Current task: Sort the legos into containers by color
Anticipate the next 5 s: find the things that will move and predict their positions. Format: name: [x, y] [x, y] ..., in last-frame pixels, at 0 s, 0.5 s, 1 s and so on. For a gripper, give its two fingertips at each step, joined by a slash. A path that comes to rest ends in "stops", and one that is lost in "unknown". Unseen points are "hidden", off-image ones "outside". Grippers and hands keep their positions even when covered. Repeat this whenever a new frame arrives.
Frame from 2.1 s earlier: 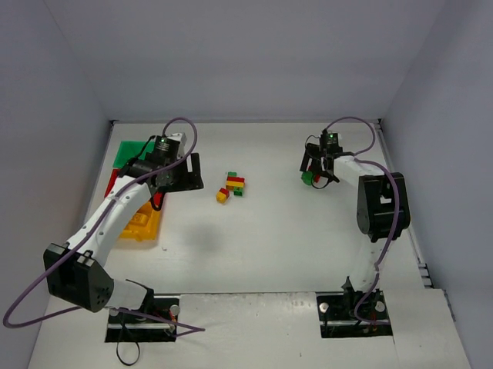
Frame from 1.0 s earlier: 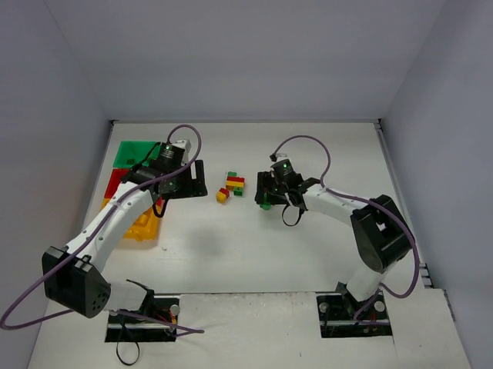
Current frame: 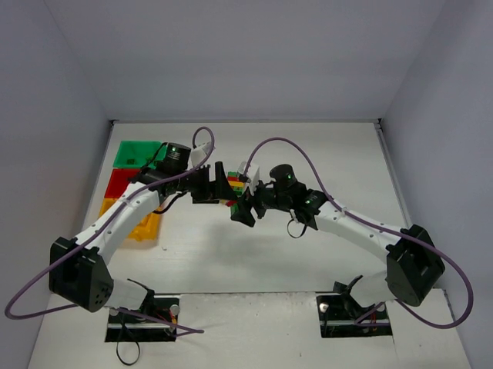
green sloped lego brick: [238, 211] [237, 212] [237, 209] [239, 197] [240, 190] hidden hidden hidden hidden hidden hidden
green lego brick: [234, 207] [233, 209] [233, 206] [235, 194] [234, 188] hidden hidden hidden hidden [219, 176] [184, 169]
red lego brick: [231, 202] [230, 204] [230, 204] hidden hidden hidden [232, 187] [232, 188] [232, 187] [214, 172] [177, 166]
robot's left gripper: [219, 201]/[236, 198] [230, 207]/[243, 204] [236, 202]/[242, 200] [232, 191]/[238, 189] [232, 181]/[238, 179] [232, 181]/[238, 179] [224, 182]/[238, 178] [228, 182]/[238, 179] [231, 184]/[237, 182] [209, 169]/[215, 166] [174, 165]/[180, 162]
robot's right gripper: [231, 217]/[239, 200] [231, 219]/[237, 201] [229, 221]/[241, 196] [233, 202]/[250, 185] [229, 194]/[244, 180] [231, 190]/[241, 181] [234, 192]/[243, 183] [234, 194]/[242, 184] [234, 197]/[243, 186] [242, 211]/[250, 201] [242, 209]/[250, 199]

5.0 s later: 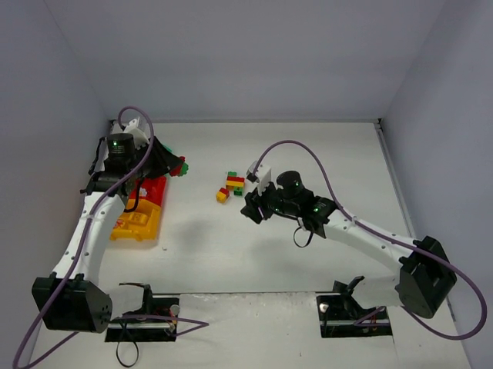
green lego brick: [183, 169] [191, 178] [204, 183] [219, 182] [229, 184] [230, 182] [237, 196] [247, 208] [252, 210] [248, 204] [242, 199]
red lego brick: [177, 166] [186, 175] [199, 180] [214, 179] [223, 181] [224, 179] [224, 184] [177, 165] hidden hidden hidden
robot's left gripper: [173, 165]/[180, 162] [183, 173]/[188, 170] [197, 178]/[202, 175] [212, 177]/[217, 174] [222, 178]/[227, 176] [223, 177]/[228, 175] [222, 180]/[228, 178] [177, 163]/[184, 160] [132, 187]/[142, 181] [140, 175]/[162, 165] [223, 191]/[241, 189]
robot's right gripper: [242, 210]/[250, 200] [246, 216]/[255, 208] [243, 222]/[259, 208] [228, 191]/[244, 173] [224, 188]/[238, 171] [227, 184]/[231, 180] [236, 199]/[241, 192] [246, 210]/[251, 204] [251, 212]/[256, 205] [250, 213]/[255, 206] [241, 203]/[243, 194]

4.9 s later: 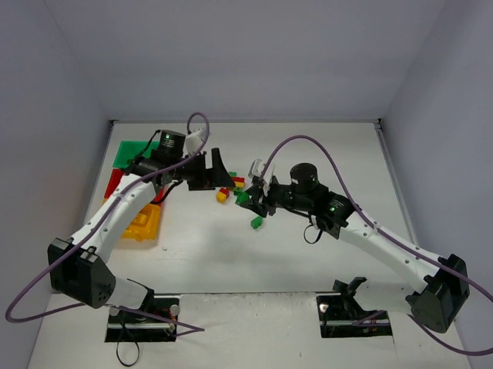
robot's left gripper: [215, 187]/[234, 184] [231, 192]/[246, 190] [240, 195]/[244, 195] [220, 180]/[226, 180] [141, 149]/[148, 146] [145, 155]/[164, 149] [238, 201]/[255, 209] [250, 217]/[260, 223] [230, 189]/[235, 190] [149, 150]/[154, 149] [144, 153]/[162, 150]
robot's right gripper: [241, 202]/[244, 193] [240, 203]/[242, 194] [239, 200]/[241, 191] [245, 197]/[260, 173] [265, 194]/[286, 178] [267, 193]/[290, 178] [289, 192]/[314, 187] [293, 199]/[318, 198] [292, 201]/[316, 199] [289, 203]/[312, 201] [287, 203]/[310, 200]

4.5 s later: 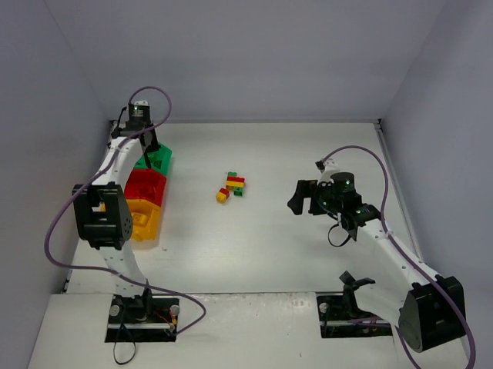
small yellow lego brick: [221, 198] hidden hidden hidden hidden hidden [240, 187] [238, 194] [236, 202] [233, 210] hidden
small red lego brick: [224, 192] [225, 193] [225, 193] [226, 194] [226, 193] [231, 190] [240, 184] [250, 177] [260, 170] [270, 163] [268, 168]
robot's left gripper: [149, 149]/[154, 148] [144, 153]/[162, 150] [207, 186]/[225, 190] [210, 194]/[224, 199] [215, 196]/[225, 201] [217, 197]/[224, 199] [230, 183]/[236, 188] [236, 181]/[241, 189] [236, 183]/[241, 190] [238, 187]/[243, 195] [197, 198]/[205, 201]
robot's right gripper: [289, 203]/[312, 201] [287, 203]/[310, 200] [284, 205]/[306, 201] [282, 206]/[304, 201] [282, 206]/[303, 201] [281, 207]/[302, 202] [263, 188]/[281, 186] [243, 181]/[256, 181] [241, 183]/[247, 184] [249, 181]/[254, 182] [277, 162]/[282, 162]

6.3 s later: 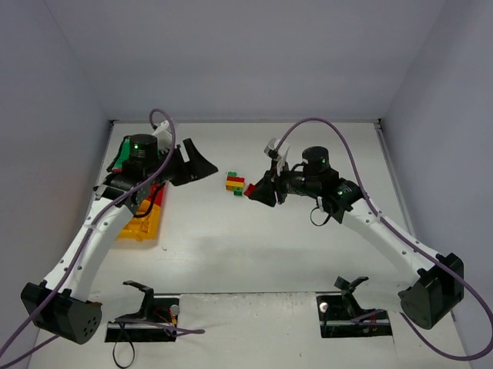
small green lego brick: [232, 175] hidden hidden [232, 175] [232, 175] hidden hidden hidden hidden hidden [227, 201]
long red lego brick: [236, 179] hidden hidden [236, 179] [236, 179] hidden hidden hidden hidden hidden [237, 198]
long yellow lego brick: [235, 184] hidden hidden [235, 184] [235, 184] [235, 184] [235, 184] [235, 184] [236, 186] [239, 191] [243, 196]
robot's left gripper: [200, 173]/[216, 169] [238, 187]/[253, 183] [246, 188]/[250, 187] [151, 167]/[157, 164] [121, 180]/[138, 170] [134, 176]/[153, 166] [152, 200]/[173, 194] [156, 206]/[176, 199] [158, 207]/[178, 200] [178, 194]/[195, 188] [214, 192]/[229, 188]
robot's right gripper: [249, 195]/[253, 188] [244, 194]/[247, 185] [242, 195]/[248, 179] [248, 198]/[264, 173] [253, 199]/[272, 177] [240, 190]/[263, 182] [226, 180]/[251, 178] [221, 183]/[246, 183] [229, 183]/[246, 184] [235, 203]/[249, 192] [230, 208]/[237, 189]

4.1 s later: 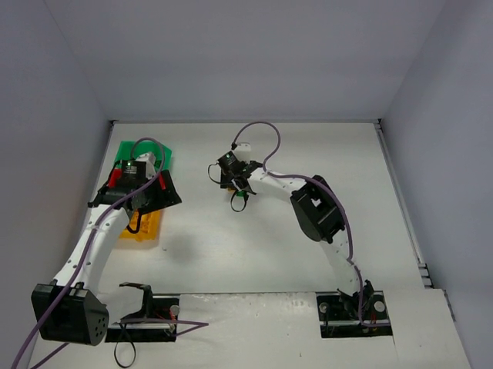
small green lego brick: hidden hidden [227, 201] [230, 204] [232, 206] [194, 182] [154, 155] hidden hidden hidden hidden
long red lego brick: hidden hidden [237, 198] [240, 200] [242, 202] [246, 206] [251, 210] [249, 206] [240, 175] hidden hidden
long yellow lego brick: [236, 186] [239, 192] [243, 197] [246, 200] [248, 202] hidden hidden hidden [252, 164] [248, 161] [240, 155]
robot's left gripper: [158, 207]/[178, 200] [185, 192]/[202, 186] [216, 193]/[231, 189] [230, 197]/[237, 196] [231, 200]/[236, 198] [218, 185]/[223, 183] [149, 150]/[156, 147] [137, 151]/[150, 145] [151, 150]/[167, 142] [202, 161]/[216, 156] [218, 157]/[232, 154]
robot's right gripper: [229, 185]/[246, 185] [233, 201]/[246, 189] [230, 209]/[237, 190] [233, 210]/[240, 191] [235, 213]/[242, 194] [247, 221]/[255, 204] [249, 221]/[258, 204] [246, 217]/[254, 200] [238, 181]/[254, 173] [229, 144]/[243, 153] [229, 141]/[241, 154]

